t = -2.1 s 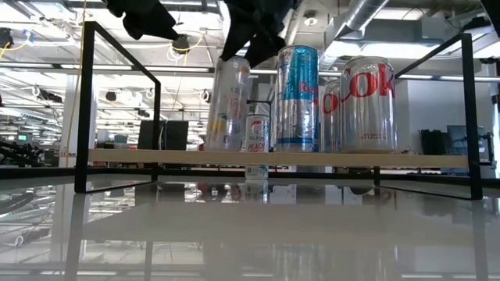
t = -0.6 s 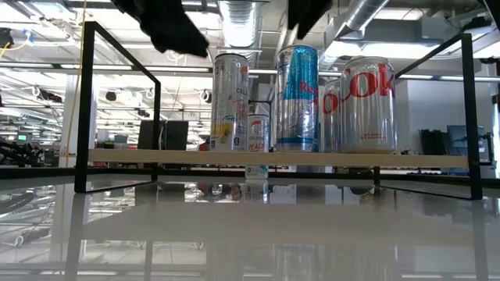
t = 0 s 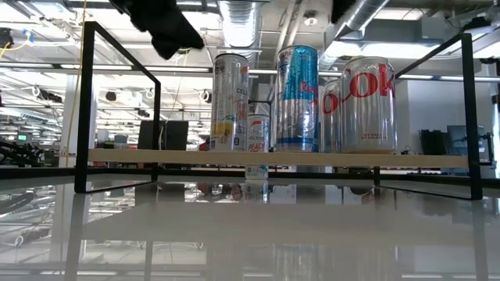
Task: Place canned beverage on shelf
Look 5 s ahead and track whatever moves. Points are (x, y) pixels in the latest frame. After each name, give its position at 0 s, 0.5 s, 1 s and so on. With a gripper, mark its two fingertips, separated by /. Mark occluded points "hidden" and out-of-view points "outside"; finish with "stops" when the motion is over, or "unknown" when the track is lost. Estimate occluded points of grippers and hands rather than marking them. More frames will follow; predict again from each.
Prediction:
robot's left gripper: (204, 47)/(203, 43) (218, 64)/(218, 64) (217, 77)/(217, 77) (214, 85)/(214, 85) (209, 83)/(209, 83) (216, 110)/(216, 110) (219, 107)/(219, 107) (216, 113)/(216, 113) (203, 107)/(203, 107) (200, 48)/(200, 48) (214, 50)/(214, 50)
robot's right gripper: (336, 22)/(336, 22) (366, 39)/(367, 39) (367, 38)/(367, 38) (365, 38)/(365, 38) (363, 37)/(364, 37) (362, 37)/(362, 37) (362, 38)/(362, 38) (362, 38)/(362, 38) (362, 38)/(362, 38) (349, 58)/(349, 59) (340, 47)/(341, 48)

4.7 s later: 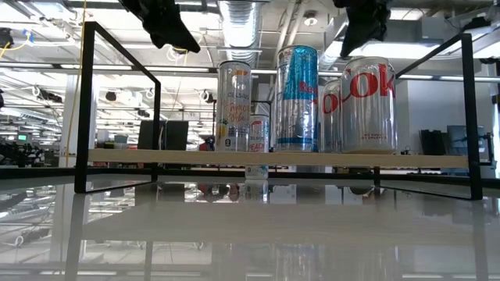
Celsius Peach Vibe can: (257, 147) (257, 147) (257, 147) (257, 147) (257, 147) (257, 147) (257, 147) (255, 144) (250, 133) (226, 62) (188, 68)
robot's left gripper: (200, 48)/(200, 48) (220, 56)/(220, 56) (224, 57)/(224, 57) (245, 71)/(245, 70) (259, 90)/(272, 88) (257, 111)/(274, 110) (254, 120)/(271, 119) (253, 128)/(270, 128) (254, 118)/(265, 118) (230, 47)/(239, 40) (197, 49)/(205, 41)
robot's right gripper: (340, 54)/(341, 55) (342, 52)/(342, 52) (351, 59)/(351, 60) (350, 60)/(350, 62) (353, 63)/(353, 64) (352, 63)/(352, 64) (352, 62)/(352, 63) (352, 63)/(352, 64) (354, 65)/(353, 66) (352, 57)/(352, 58) outside

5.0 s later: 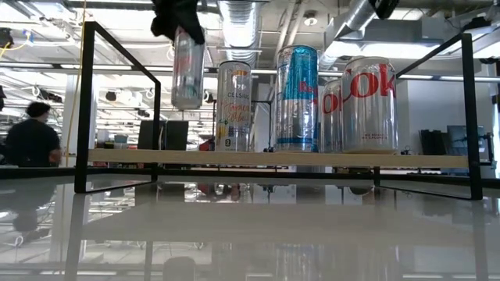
Celsius Peach Vibe can: (188, 68) (187, 81) (185, 94) (185, 101) stops
robot's left gripper: (197, 49)/(205, 41) (196, 74)/(205, 68) (194, 73)/(205, 66) (192, 82)/(203, 78) (192, 87)/(204, 82) (199, 76)/(210, 69) (201, 56)/(211, 50) (198, 59)/(209, 55) (202, 58)/(211, 52) (201, 63)/(210, 57) (202, 60)/(211, 56)

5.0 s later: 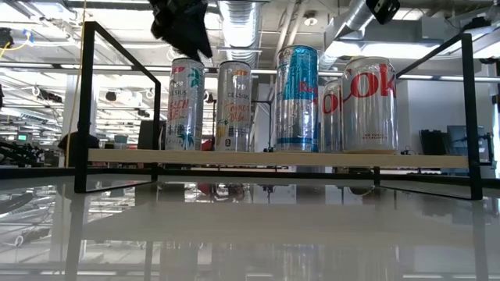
Celsius Tropical Vibe can: hidden hidden hidden hidden hidden hidden hidden hidden hidden (98, 27) (209, 62)
robot's left gripper: (202, 60)/(211, 56) outside outside outside outside outside outside outside outside outside (214, 30)/(194, 15)

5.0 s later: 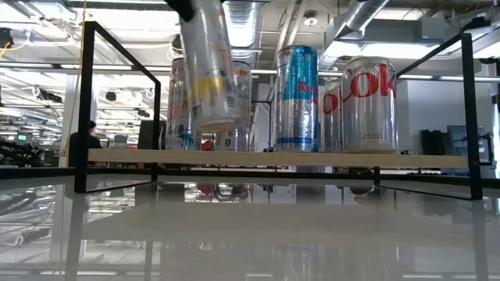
Celsius Tropical Vibe can: (209, 62) (203, 69) (197, 76) (191, 84) (191, 84) (199, 82) (217, 81) (230, 84) (227, 85) (230, 77) (228, 82)
robot's left gripper: (214, 30)/(194, 15) (212, 35)/(184, 20) (213, 35)/(184, 18) (200, 42)/(195, 13) (198, 43)/(199, 12) (206, 38)/(199, 14) (223, 28)/(205, 11) (234, 46)/(215, 32) (233, 41)/(213, 27) (238, 25)/(219, 10) (238, 25)/(218, 11)

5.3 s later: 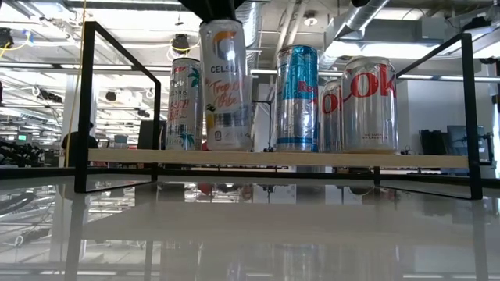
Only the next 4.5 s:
robot's left gripper: (235, 31)/(213, 19) (235, 32)/(212, 21) (236, 32)/(212, 21) (240, 35)/(213, 24) outside outside outside outside outside outside

